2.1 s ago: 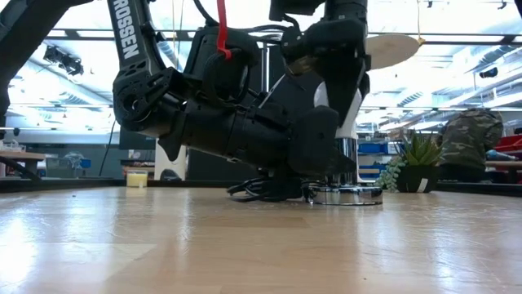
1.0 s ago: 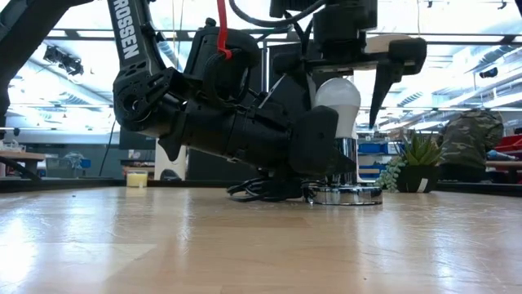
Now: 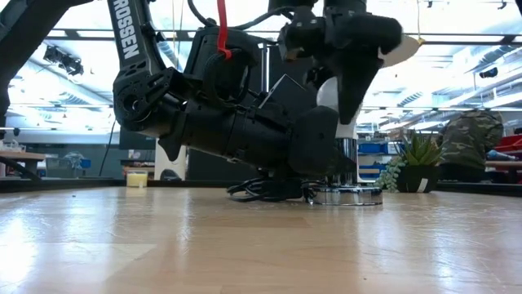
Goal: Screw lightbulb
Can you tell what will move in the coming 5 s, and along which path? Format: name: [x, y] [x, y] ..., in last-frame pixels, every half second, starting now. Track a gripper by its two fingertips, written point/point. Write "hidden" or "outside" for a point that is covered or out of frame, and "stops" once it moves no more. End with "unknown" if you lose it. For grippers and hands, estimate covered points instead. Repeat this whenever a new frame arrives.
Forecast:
robot's right gripper: [346, 122]/[330, 129] [325, 124]/[341, 129] [314, 115]/[334, 121] [335, 79]/[339, 83] [385, 69]/[383, 78] [387, 120]/[372, 129] [370, 122]/[352, 130] [359, 125]/[339, 136] [394, 116]/[363, 137] [369, 124]/[358, 134] [372, 110]/[352, 127]

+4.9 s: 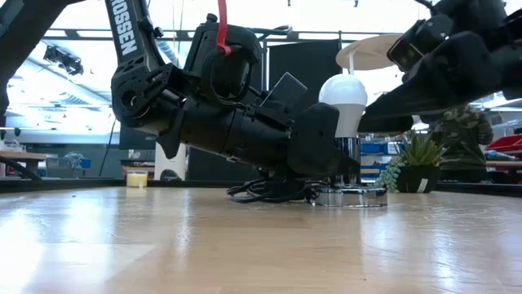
robot's left gripper: [337, 184]/[355, 183] [329, 184]/[347, 183] [335, 183]/[353, 183] [331, 183]/[349, 182] [335, 185]/[353, 185] [326, 183]/[345, 183] stops
robot's right gripper: [365, 112]/[348, 127] [398, 111]/[369, 131] [360, 121]/[346, 131] [377, 114]/[353, 130] [361, 129]/[349, 139] [388, 111]/[358, 133] [362, 133]/[350, 144] [372, 110]/[348, 128] [375, 131]/[359, 144] [378, 107]/[353, 129] [398, 129]/[375, 140]

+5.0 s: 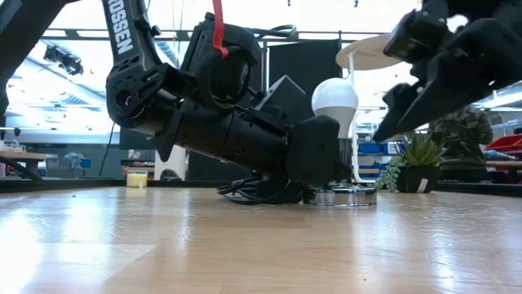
robot's left gripper: [328, 183]/[346, 185] [334, 184]/[351, 186] [335, 185]/[352, 186] [335, 185]/[352, 186] [335, 184]/[352, 186] [333, 179]/[351, 180] [331, 179]/[349, 179] [331, 179]/[349, 178] [331, 178]/[349, 177] [332, 175]/[350, 173] [332, 174]/[351, 172]
robot's right gripper: [398, 129]/[375, 140] [368, 120]/[343, 122] [356, 124]/[320, 128] [352, 125]/[320, 131] [347, 128]/[325, 134] [332, 129]/[327, 136] [315, 128]/[327, 136] [317, 102]/[320, 115] [319, 52]/[313, 74] [342, 57]/[338, 79] [348, 42]/[342, 70]

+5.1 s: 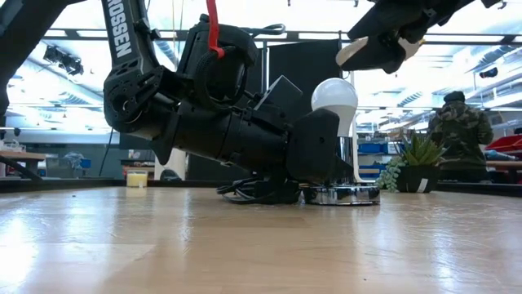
white light bulb: [335, 108] [335, 108] [335, 108] [335, 108] [336, 107] [336, 107] [336, 107] [337, 107] [337, 106] [331, 105] [322, 105]
chrome lamp base: [339, 176] [339, 176] [339, 176] [340, 176] [340, 176] [341, 176] [341, 176] [341, 176] [340, 176] [333, 176] [323, 176]
robot's left gripper: [332, 174]/[351, 172] [332, 174]/[350, 172] [332, 174]/[351, 172] [332, 174]/[351, 172] [333, 175]/[352, 172] [333, 181]/[352, 179] [334, 180]/[352, 178] [332, 182]/[353, 181] [328, 180]/[354, 180] [315, 184]/[339, 186] [309, 184]/[334, 185]
robot's right gripper: [349, 39]/[343, 68] [348, 36]/[342, 65] [346, 36]/[341, 65] [367, 84]/[359, 104] [381, 97]/[367, 119] [389, 104]/[373, 127] [392, 99]/[374, 125] [397, 109]/[380, 133] [402, 103]/[382, 130] [415, 111]/[391, 135] [421, 121]/[393, 139]

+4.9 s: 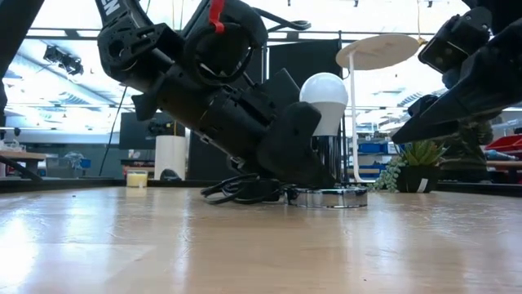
chrome lamp base: [325, 176] [315, 176] [316, 176] [320, 176] [325, 176] [329, 172] [330, 171] [332, 175] stops
robot's left gripper: [310, 184]/[334, 185] [296, 171]/[319, 172] [295, 149]/[317, 145] [307, 163]/[331, 160] [324, 173]/[345, 171] [327, 168]/[346, 167] [330, 164]/[349, 162] [328, 177]/[347, 176] stops
robot's right gripper: [420, 121]/[393, 139] [421, 124]/[391, 138] [420, 120]/[389, 135] [399, 104]/[372, 116] [402, 113]/[376, 124] [394, 90]/[366, 98] [374, 75]/[341, 84] [354, 102]/[319, 105] [342, 128]/[305, 126] [332, 132]/[309, 130] [320, 132]/[314, 134]

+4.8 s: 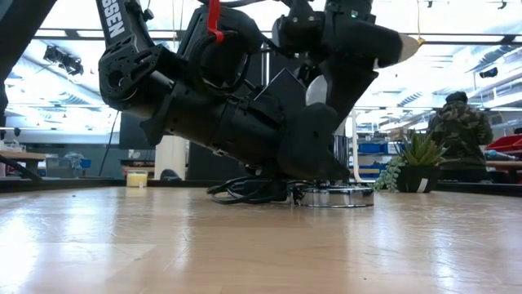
robot's left gripper: [328, 175]/[347, 174] [327, 175]/[346, 173] [327, 175]/[346, 174] [327, 176]/[346, 175] [327, 177]/[346, 176] [326, 177]/[347, 176] [324, 161]/[350, 159] [309, 142]/[332, 141] [278, 122]/[296, 119] [260, 112]/[273, 112] [260, 119]/[269, 114]
robot's right gripper: [328, 133]/[313, 133] [308, 131]/[314, 134] [305, 127]/[313, 132] [298, 81]/[297, 100] [345, 64]/[337, 80] [375, 119]/[363, 129] [392, 145]/[369, 151] [387, 136]/[362, 146] [389, 149]/[368, 154] [387, 155]/[367, 157] [395, 154]/[369, 157]

